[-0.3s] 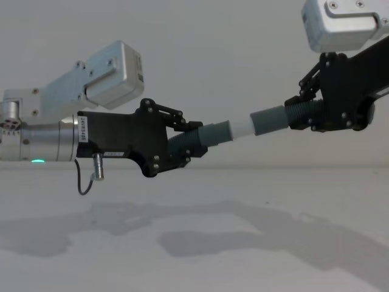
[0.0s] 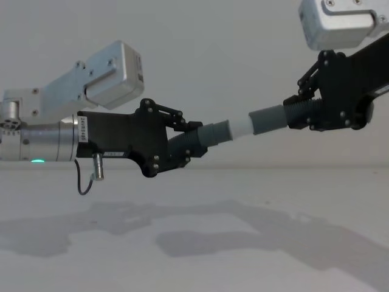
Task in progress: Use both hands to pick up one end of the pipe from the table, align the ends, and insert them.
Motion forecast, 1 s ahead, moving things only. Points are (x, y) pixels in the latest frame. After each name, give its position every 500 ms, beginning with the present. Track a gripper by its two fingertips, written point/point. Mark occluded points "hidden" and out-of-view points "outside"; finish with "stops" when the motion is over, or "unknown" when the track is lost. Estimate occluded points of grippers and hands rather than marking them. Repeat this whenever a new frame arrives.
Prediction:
gray corrugated pipe with socket: (304, 113) (297, 111) (295, 109)
right gripper: (284, 102)/(290, 125) (278, 100)/(284, 123) (277, 98)/(282, 122)

